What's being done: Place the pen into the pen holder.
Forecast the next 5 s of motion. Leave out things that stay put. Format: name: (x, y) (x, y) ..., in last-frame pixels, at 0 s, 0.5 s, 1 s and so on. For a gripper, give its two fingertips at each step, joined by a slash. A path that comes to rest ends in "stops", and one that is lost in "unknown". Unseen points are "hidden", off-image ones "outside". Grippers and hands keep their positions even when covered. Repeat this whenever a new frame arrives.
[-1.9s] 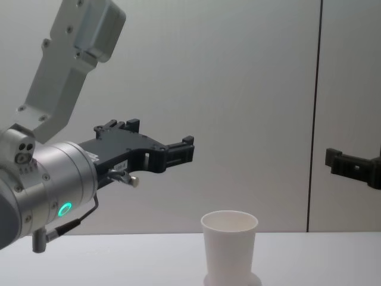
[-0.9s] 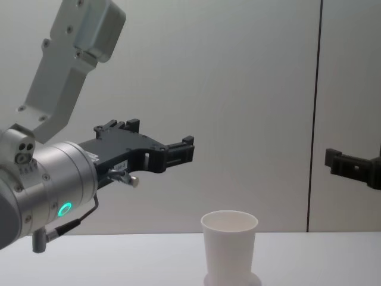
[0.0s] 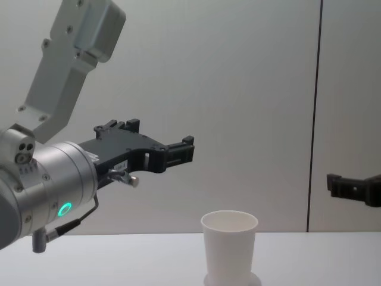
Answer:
black marker with red ends: hidden hidden hidden hidden hidden hidden hidden hidden (359, 285) (363, 285) (367, 284)
right gripper: (332, 181)/(380, 173) (336, 206)/(380, 198) (342, 231)/(380, 223) (344, 250)/(380, 242) (344, 268)/(380, 259) (344, 279)/(380, 270) (342, 285)/(380, 278) (344, 285)/(380, 285) (356, 285)/(372, 285) (354, 278)/(366, 277) (351, 270)/(360, 269)

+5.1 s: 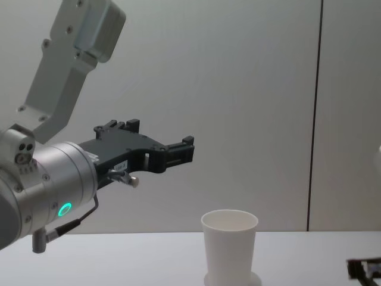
black marker with red ends: (368, 284) (361, 248) (345, 213) (316, 177) (288, 142) (271, 147) (255, 152) (242, 166) (236, 193) (230, 220) (217, 233)
right gripper: (351, 269)/(359, 267) (340, 223)/(350, 221) (324, 181)/(334, 179) (298, 145)/(309, 142) (272, 108)/(283, 105) (256, 113)/(268, 110) (240, 119)/(252, 115) (228, 123)/(242, 120) (224, 128)/(240, 125) (219, 132)/(238, 129) (212, 136)/(245, 130)

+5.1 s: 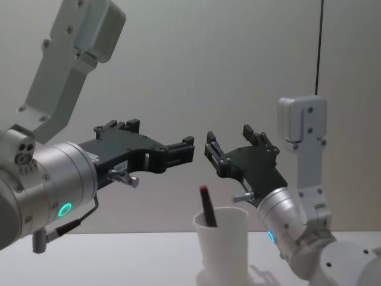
black marker with red ends: (213, 234) (224, 235) stops
white paper cup: (223, 248) (232, 250) stops
left gripper: (135, 125)/(189, 141) (135, 125)/(189, 141) (135, 125)/(189, 141) (135, 125)/(189, 141) (135, 125)/(189, 141) (135, 125)/(189, 141) (135, 125)/(189, 141) (135, 125)/(189, 141) (135, 125)/(189, 141) (128, 134)/(182, 151) (111, 166)/(167, 179)
right gripper: (210, 137)/(248, 130) (213, 141)/(260, 132) (225, 144)/(271, 136) (256, 142)/(303, 135) (283, 146)/(331, 137) (310, 160)/(354, 151) (338, 179)/(377, 171) (351, 189)/(380, 181) (360, 197)/(380, 189) (362, 200)/(380, 192) (362, 200)/(380, 192)

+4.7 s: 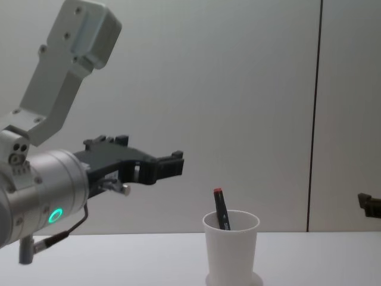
left gripper: (123, 141)/(178, 157) (103, 183)/(160, 195) (85, 231)/(143, 239) (76, 265)/(135, 272) outside outside outside outside outside outside outside

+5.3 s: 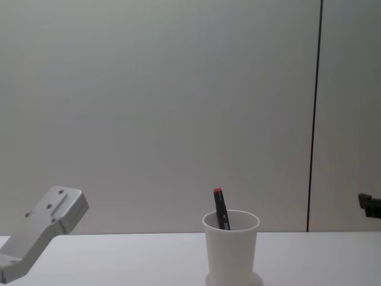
black and clear pen: hidden (108, 285) (104, 257) (108, 223) (149, 189) (190, 156) (223, 149) (247, 152) (267, 161) (284, 169) (292, 171)
left gripper: outside outside outside (91, 231)/(101, 235) (129, 198)/(140, 203) (168, 165)/(179, 171) (201, 157)/(211, 164) (223, 160)/(234, 167) (243, 170)/(254, 177) (257, 178)/(269, 186) (264, 181)/(275, 189)

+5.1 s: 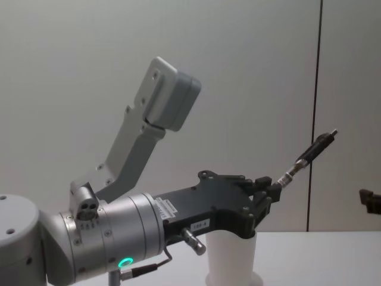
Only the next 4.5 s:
right gripper: (364, 196)/(380, 191) (372, 188)/(380, 191) (377, 185)/(380, 195) (380, 189)/(380, 206) (376, 189)/(380, 211) (364, 179)/(380, 203) (347, 161)/(375, 187) (333, 142)/(362, 173) (319, 139)/(349, 173) (311, 140)/(342, 175)

